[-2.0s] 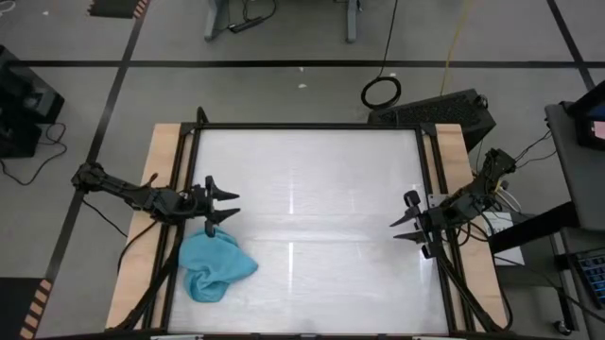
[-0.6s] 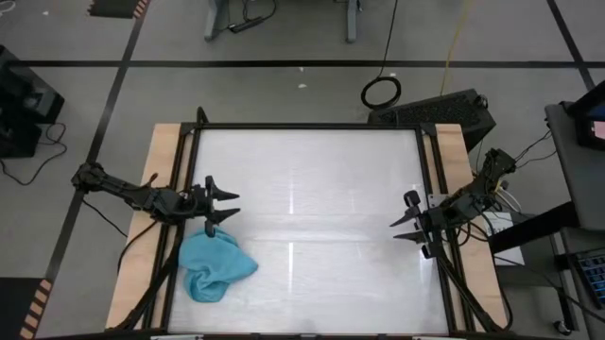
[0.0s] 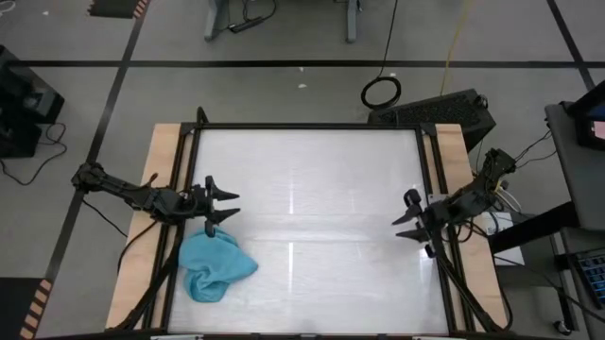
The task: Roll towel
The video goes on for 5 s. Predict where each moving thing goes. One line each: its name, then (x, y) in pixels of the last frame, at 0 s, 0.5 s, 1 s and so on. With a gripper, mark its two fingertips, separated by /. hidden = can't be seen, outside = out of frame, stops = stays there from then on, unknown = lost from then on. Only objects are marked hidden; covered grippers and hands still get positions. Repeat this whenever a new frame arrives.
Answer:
blue towel: (215, 264) (215, 264) (215, 264) (215, 264) (215, 264) (214, 264) (214, 264) (228, 265) (269, 261) (321, 234) (325, 227)
robot's left gripper: (240, 197)/(241, 210) (240, 197)/(241, 210) (240, 197)/(241, 210) (240, 197)/(241, 210) (240, 197)/(241, 210) (240, 197)/(241, 210) (240, 197)/(241, 210) (240, 197)/(241, 210) (240, 197)/(241, 210) (238, 193)/(238, 206) (236, 188)/(236, 198)
robot's right gripper: (396, 234)/(392, 225) (415, 220)/(408, 202) (362, 262)/(356, 232) (294, 292)/(289, 264) (258, 295)/(255, 269) (245, 288)/(244, 266) (243, 272)/(245, 255) (251, 263)/(251, 263) (279, 243)/(279, 243) (321, 214)/(321, 214) (331, 201)/(331, 201)

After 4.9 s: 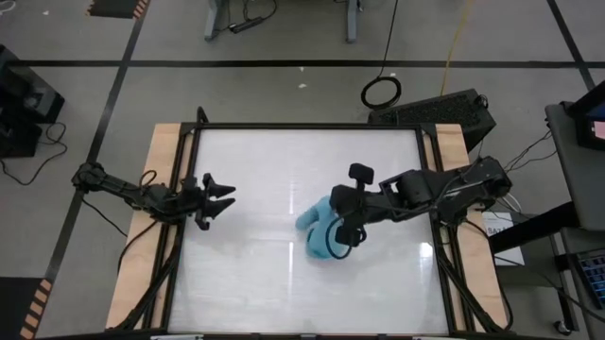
blue towel: (325, 228) (326, 225) (326, 223) (325, 224) (325, 226) (324, 228) (326, 235) (318, 252) (308, 255) (305, 250) (302, 249)
robot's left gripper: (236, 189)/(235, 200) (240, 189)/(239, 199) (253, 211)/(250, 225) (296, 238)/(292, 253) (322, 241)/(318, 253) (319, 233)/(318, 234) (307, 247)/(307, 248) (295, 250)/(295, 250) (301, 228)/(301, 228) (304, 218)/(304, 218) (301, 217)/(301, 217)
robot's right gripper: (331, 203)/(331, 203) (332, 201)/(332, 201) (332, 201)/(332, 201) (332, 201)/(332, 201) (331, 201)/(331, 201) (331, 204)/(331, 204) (353, 204)/(353, 204) (353, 229)/(356, 216) (329, 274)/(330, 257) (304, 274)/(305, 263) (289, 266)/(291, 255)

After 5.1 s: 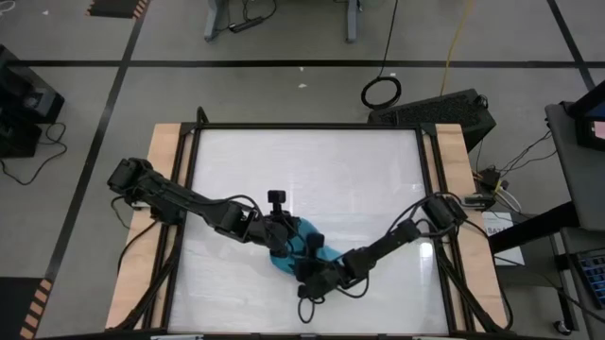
blue towel: (302, 248) (299, 249) (300, 250) (299, 253) (294, 259) (243, 268) (281, 255) (271, 265) (271, 266) (273, 269) (276, 272)
robot's left gripper: (300, 218)/(300, 218) (299, 222)/(299, 223) (296, 224)/(296, 224) (285, 227)/(285, 227) (254, 252)/(254, 252) (258, 248)/(258, 248) (273, 246)/(273, 246) (273, 263)/(273, 263) (271, 257)/(271, 257) (272, 247)/(272, 247) (272, 246)/(272, 246)
robot's right gripper: (288, 261)/(290, 251) (285, 253)/(287, 245) (287, 253)/(287, 253) (306, 257)/(306, 257) (358, 275)/(358, 274) (351, 266)/(351, 264) (313, 270)/(315, 253) (292, 269)/(293, 254) (285, 296)/(281, 279) (285, 295)/(283, 291) (279, 290)/(278, 285)

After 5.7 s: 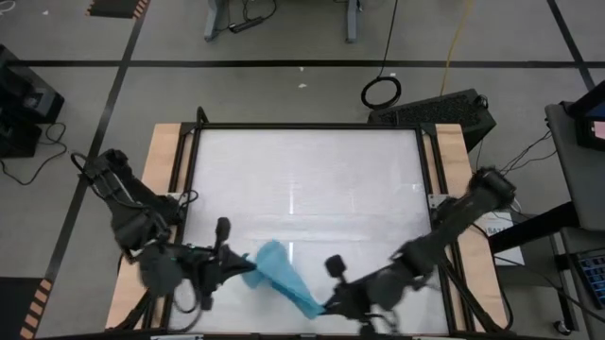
blue towel: (281, 278) (284, 264) (288, 249) (295, 241) (304, 238) (313, 234) (312, 233) (311, 232) (310, 230) (309, 235) (308, 243)
robot's left gripper: (257, 267)/(257, 267) (253, 250)/(253, 250) (279, 212)/(279, 212) (295, 200)/(295, 200) (309, 199)/(309, 199) (308, 184)/(308, 184) (305, 169)/(305, 169) (296, 174)/(296, 174) (304, 162)/(304, 162) (292, 179)/(292, 179) (280, 219)/(280, 219)
robot's right gripper: (318, 313)/(318, 313) (341, 267)/(341, 267) (331, 216)/(331, 216) (336, 198)/(336, 198) (348, 196)/(348, 196) (361, 185)/(361, 185) (360, 195)/(360, 195) (354, 210)/(354, 209) (355, 213)/(355, 213) (350, 222)/(350, 222) (343, 255)/(343, 255)

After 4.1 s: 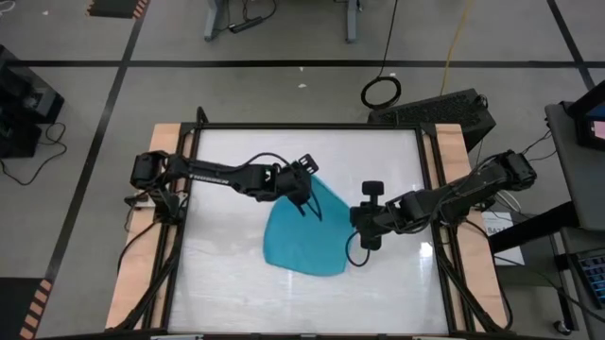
blue towel: (310, 229) (309, 236) (308, 243) (308, 244) (307, 247) (306, 247) (305, 247) (307, 245) (309, 242) stops
robot's left gripper: (303, 164)/(303, 164) (289, 185)/(289, 185) (278, 225)/(278, 225) (279, 250)/(279, 250) (276, 256)/(273, 260) (278, 256)/(271, 267) (290, 230)/(285, 243) (287, 208)/(284, 220) (299, 192)/(296, 203) (311, 235)/(307, 248) (299, 232)/(294, 244)
robot's right gripper: (355, 214)/(355, 214) (346, 228)/(346, 228) (342, 261)/(342, 261) (345, 273)/(345, 273) (348, 281)/(346, 270) (350, 262)/(349, 252) (334, 258)/(333, 248) (335, 271)/(334, 262) (334, 274)/(332, 264) (344, 250)/(343, 241) (346, 256)/(346, 247)

